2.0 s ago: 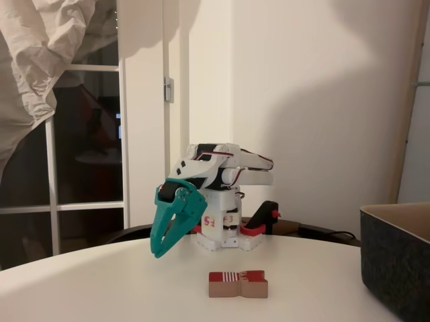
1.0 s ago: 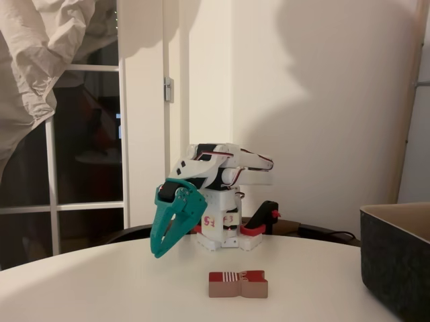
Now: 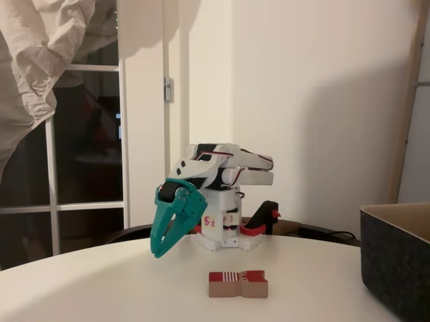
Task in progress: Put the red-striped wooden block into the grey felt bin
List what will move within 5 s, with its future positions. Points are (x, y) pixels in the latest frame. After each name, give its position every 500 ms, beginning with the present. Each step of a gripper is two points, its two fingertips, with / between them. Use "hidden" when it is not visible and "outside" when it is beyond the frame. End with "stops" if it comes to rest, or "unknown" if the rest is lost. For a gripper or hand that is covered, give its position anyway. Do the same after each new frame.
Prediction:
gripper: (130, 214)/(130, 214) (130, 214)/(130, 214) (130, 214)/(130, 214) (130, 214)/(130, 214) (130, 214)/(130, 214) (136, 146)/(136, 146) (150, 80)/(151, 80) (117, 146)/(123, 125) (149, 229)/(158, 223) (193, 247)/(216, 251) (219, 264)/(255, 275)

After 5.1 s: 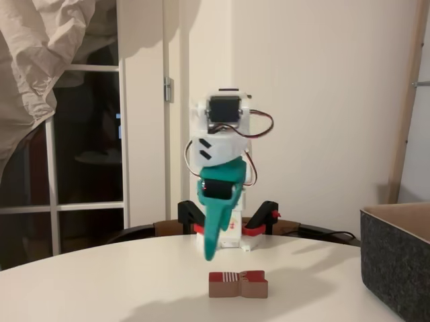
red-striped wooden block: (239, 284) (239, 284) (239, 284) (239, 284) (239, 284) (238, 284) (236, 284) (234, 285) (232, 287) (219, 282) (199, 264)
gripper: (223, 268)/(261, 280) (226, 288)/(265, 302) (224, 299)/(258, 314) (224, 300)/(256, 314) (236, 306)/(275, 320) (244, 317)/outside outside outside outside (213, 319)/(222, 321) (180, 274)/(186, 273)

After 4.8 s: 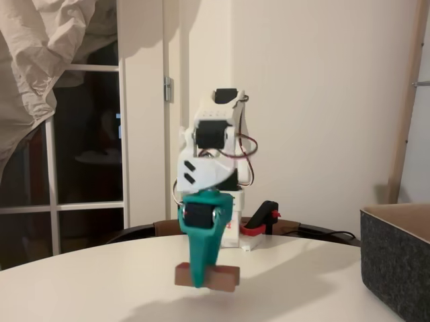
red-striped wooden block: (207, 277) (186, 237) (193, 167) (321, 91) hidden hidden hidden hidden hidden hidden hidden
gripper: (195, 296)/(203, 296) (160, 224)/(166, 218) (172, 102)/(180, 89) (320, 5)/outside outside outside outside (288, 30)/(292, 27) (125, 148)/(125, 148) (132, 190)/(132, 190) (132, 216)/(132, 216)

